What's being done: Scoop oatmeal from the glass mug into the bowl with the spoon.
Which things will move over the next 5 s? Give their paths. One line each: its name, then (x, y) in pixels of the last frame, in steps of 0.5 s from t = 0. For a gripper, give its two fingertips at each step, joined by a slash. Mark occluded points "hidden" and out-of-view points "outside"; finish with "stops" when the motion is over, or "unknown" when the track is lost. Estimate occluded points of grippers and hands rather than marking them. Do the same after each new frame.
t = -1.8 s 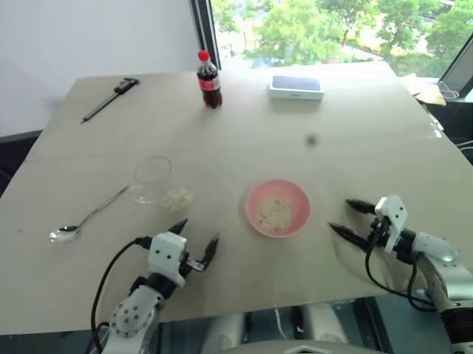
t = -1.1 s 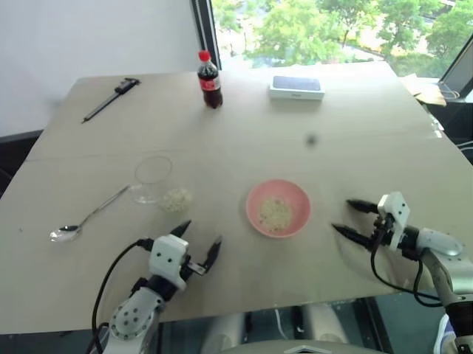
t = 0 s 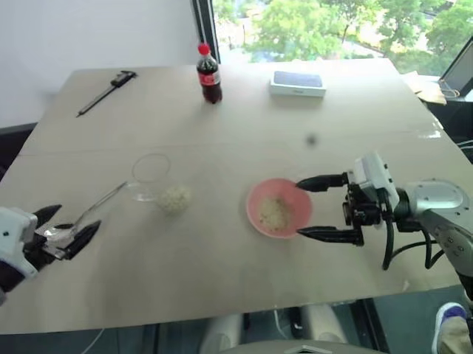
metal spoon: (86, 216) (86, 216) (82, 217) (66, 174) (131, 112) (236, 81) (246, 88) (253, 93) (263, 94) (268, 97) (272, 100)
clear glass mug: (162, 184) (162, 184) (162, 184) (162, 184) (158, 185) (152, 186) stops
left gripper: (61, 205)/(101, 221) (70, 206)/(98, 217) (75, 213)/(87, 218) (65, 176)/(70, 178) (126, 117)/(131, 119) (228, 86)/(231, 89) (236, 91)/(240, 95) (243, 96)/(246, 100) (125, 88)/(153, 99) (107, 115)/(132, 125) (114, 151)/(128, 158)
right gripper: (296, 231)/(296, 184) (291, 227)/(291, 181) (288, 225)/(289, 179) (280, 200)/(282, 160) (267, 130)/(271, 112) (256, 49)/(261, 58) (261, 52)/(264, 58) (264, 54)/(267, 58) (279, 55)/(281, 59) (285, 59)/(287, 62) (288, 63)/(290, 66)

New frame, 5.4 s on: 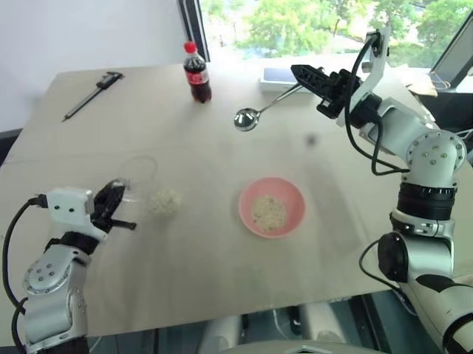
metal spoon: (276, 102) (259, 102) (244, 115) (239, 141) (236, 153) (243, 146) (256, 131) (265, 119) (266, 121) (274, 123) (287, 134)
clear glass mug: (150, 186) (183, 172) (216, 153) (227, 151) (227, 152) stops
left gripper: (119, 179)/(125, 184) (158, 153)/(163, 158) (196, 130)/(200, 135) (211, 124)/(215, 129) (214, 124)/(217, 129) (214, 124)/(217, 129) (211, 123)/(215, 127) (206, 128)/(210, 131) (206, 131)/(210, 134) stops
right gripper: (291, 66)/(293, 69) (272, 62)/(273, 65) (247, 81)/(250, 82) (233, 117)/(236, 114) (233, 127)/(236, 125) (244, 121)/(247, 119) (266, 101)/(269, 100) (283, 90)/(285, 89) (288, 97)/(290, 94) (297, 101)/(299, 97) (310, 111)/(311, 107)

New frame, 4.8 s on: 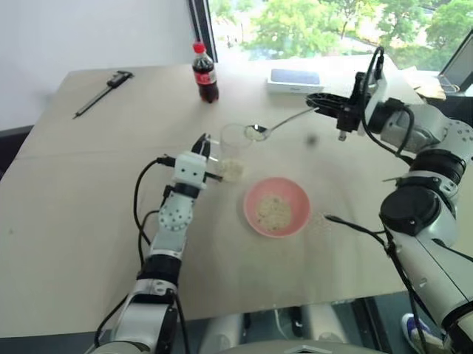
metal spoon: (283, 123) (293, 151) (297, 172) (295, 167) (296, 173) (290, 178) (271, 169) (252, 160) (244, 156) stops
left gripper: (205, 133)/(210, 136) (201, 133)/(205, 136) (201, 133)/(206, 136) (202, 133)/(206, 137) (204, 135)/(208, 138) (205, 137)/(210, 140) (208, 140)/(213, 143) (211, 142)/(216, 146) (208, 146)/(220, 152) (192, 163)/(211, 169) (173, 181)/(194, 187)
right gripper: (306, 101)/(307, 97) (315, 126)/(316, 122) (311, 142)/(313, 140) (305, 137)/(307, 135) (298, 151)/(301, 146) (290, 154)/(292, 150) (274, 125)/(277, 123) (257, 96)/(262, 97) (257, 76)/(264, 81) (283, 105)/(296, 102) (316, 148)/(335, 136)

